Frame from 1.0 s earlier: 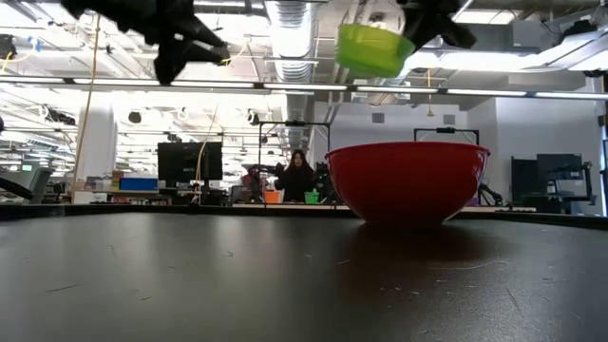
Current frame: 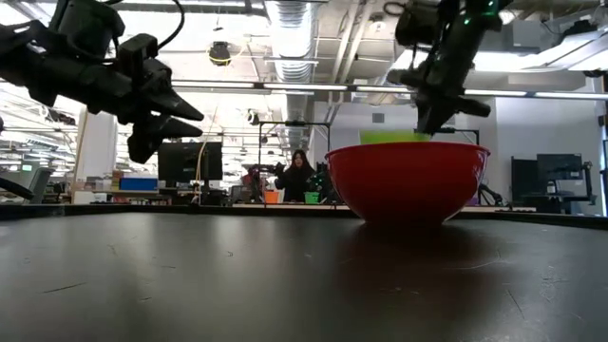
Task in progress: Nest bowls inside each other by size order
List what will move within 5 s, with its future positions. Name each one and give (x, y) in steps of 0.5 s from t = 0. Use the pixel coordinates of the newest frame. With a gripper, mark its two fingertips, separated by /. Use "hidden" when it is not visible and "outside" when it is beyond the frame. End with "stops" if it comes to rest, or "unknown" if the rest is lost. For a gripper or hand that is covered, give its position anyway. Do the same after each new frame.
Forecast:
left gripper: (204, 118)/(203, 133) (204, 116)/(203, 131) (203, 114)/(203, 130) (205, 105)/(205, 122) (208, 49)/(212, 69) (195, 2)/(199, 13) (188, 45)/(190, 52) (181, 88)/(181, 91) (173, 84)/(173, 86) (169, 87)/(169, 89) (168, 97)/(168, 99)
right gripper: (415, 143)/(422, 145) (423, 163)/(430, 166) (422, 175)/(437, 178) (418, 172)/(440, 177) (418, 101)/(429, 109) outside outside (441, 82)/(441, 85) (461, 90)/(461, 93) (469, 97)/(469, 100) (468, 103)/(469, 106)

